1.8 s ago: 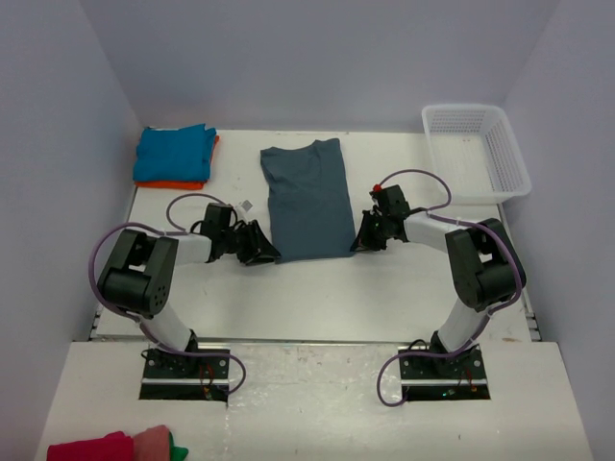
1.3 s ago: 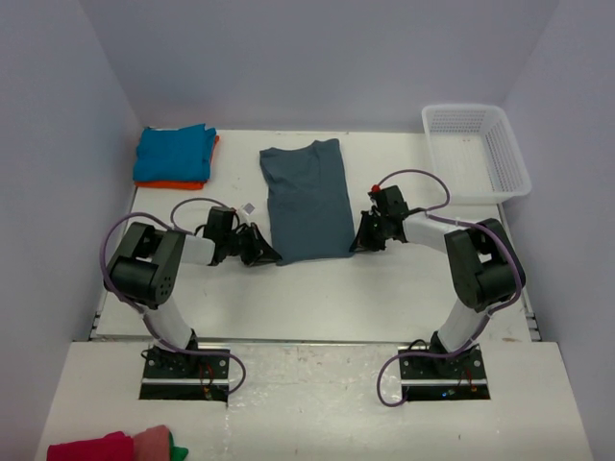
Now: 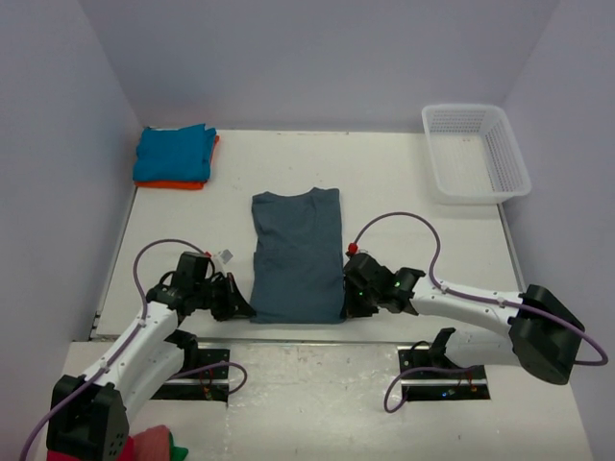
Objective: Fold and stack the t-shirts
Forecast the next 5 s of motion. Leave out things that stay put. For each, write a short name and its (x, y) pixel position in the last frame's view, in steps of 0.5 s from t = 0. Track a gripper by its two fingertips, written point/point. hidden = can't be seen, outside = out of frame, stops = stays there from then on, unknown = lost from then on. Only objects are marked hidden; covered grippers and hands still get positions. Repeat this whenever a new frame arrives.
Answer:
slate blue t-shirt: (298, 257) (297, 256) (296, 228) (290, 208) (289, 206) (290, 206) (292, 209) (295, 219) (301, 228) stops
robot's left gripper: (254, 314)/(254, 314) (251, 302)/(251, 302) (263, 218)/(263, 218) (252, 182)/(260, 179) (258, 152)/(259, 151) (280, 208)/(280, 208) (276, 225)/(276, 225) (267, 254)/(267, 254) (271, 269)/(271, 269) (292, 208)/(292, 208) (277, 226)/(277, 226)
robot's right gripper: (343, 315)/(343, 315) (344, 313)/(344, 313) (330, 224)/(330, 224) (324, 188)/(352, 186) (339, 163)/(341, 163) (315, 195)/(315, 195) (313, 228)/(313, 228) (319, 242)/(319, 242) (321, 254)/(321, 254) (318, 210)/(322, 210) (327, 213)/(327, 213)

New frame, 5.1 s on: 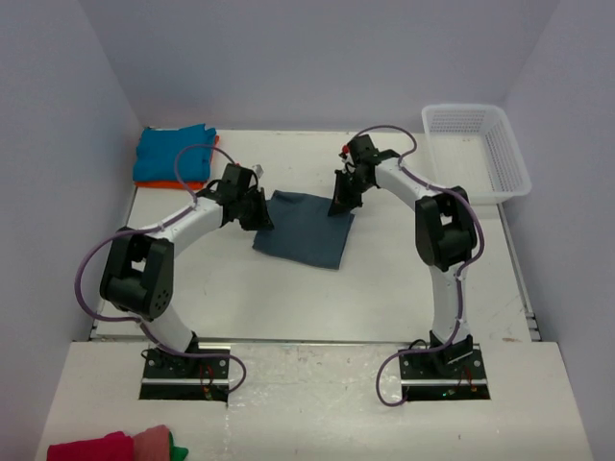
slate blue t-shirt: (304, 230) (303, 230) (300, 240) stops
robot's left gripper: (273, 227)/(273, 227) (263, 244)/(263, 244) (266, 265)/(266, 265) (261, 228)/(262, 228) (257, 217)/(257, 217) (274, 220)/(274, 220) (276, 220)/(276, 220) (271, 213)/(271, 213) (236, 198)/(250, 194) (237, 254)/(254, 245) (238, 255)/(254, 245)
robot's right gripper: (330, 214)/(330, 214) (340, 221)/(340, 221) (347, 221)/(347, 221) (344, 210)/(346, 210) (327, 223)/(327, 223) (318, 247)/(318, 247) (324, 263)/(324, 263) (323, 262)/(323, 262) (319, 220)/(329, 219) (341, 245)/(354, 243) (344, 244)/(357, 242)

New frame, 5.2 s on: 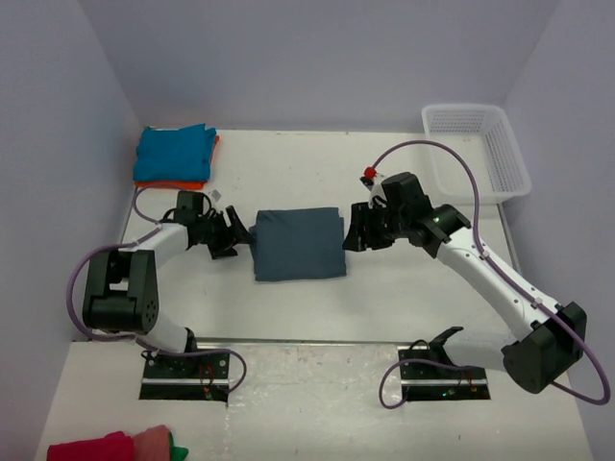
slate blue t-shirt: (298, 244) (298, 244) (330, 245) (320, 226) (291, 200) (250, 171) (219, 147) (221, 138) (213, 125) (202, 124) (195, 132)
robot's left gripper: (238, 252)/(254, 242) (245, 249)/(260, 239) (300, 252)/(300, 252) (290, 233)/(290, 233) (263, 185)/(263, 185) (226, 147)/(226, 147) (211, 128)/(211, 128) (207, 121)/(207, 121) (199, 109)/(199, 109) (182, 105)/(182, 105) (168, 112)/(168, 112)
robot's right gripper: (344, 245)/(357, 243) (347, 244)/(360, 242) (352, 241)/(364, 239) (353, 248)/(366, 246) (350, 253)/(362, 251) (345, 270)/(357, 268) (344, 283)/(356, 280) (344, 285)/(356, 282) (343, 285)/(356, 283) (344, 288)/(356, 286) (345, 290)/(358, 288)

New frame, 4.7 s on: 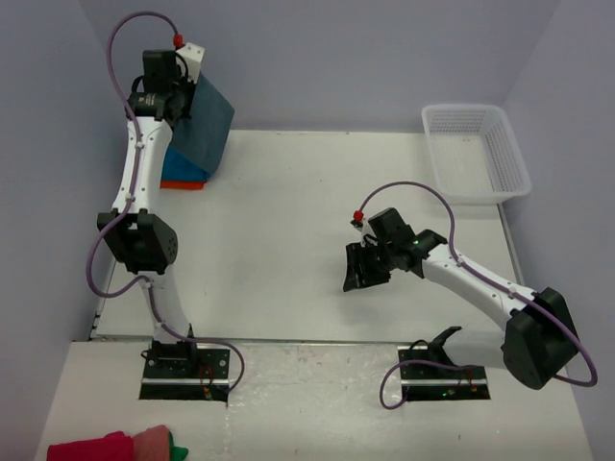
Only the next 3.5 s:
slate blue t-shirt: (199, 124) (194, 135) (185, 144) (181, 150) (180, 153) (178, 154) stops
robot's left gripper: (181, 105)/(181, 105) (166, 114)/(166, 114) (154, 131)/(154, 131) (146, 143)/(146, 143) (149, 154)/(149, 154) (130, 156)/(161, 154) (151, 85)/(153, 85) (178, 144)/(210, 137)
robot's right gripper: (344, 289)/(357, 286) (346, 291)/(358, 288) (344, 284)/(357, 282) (343, 283)/(356, 281) (343, 285)/(357, 284) (341, 285)/(354, 283) (339, 286)/(352, 284) (337, 270)/(359, 266)

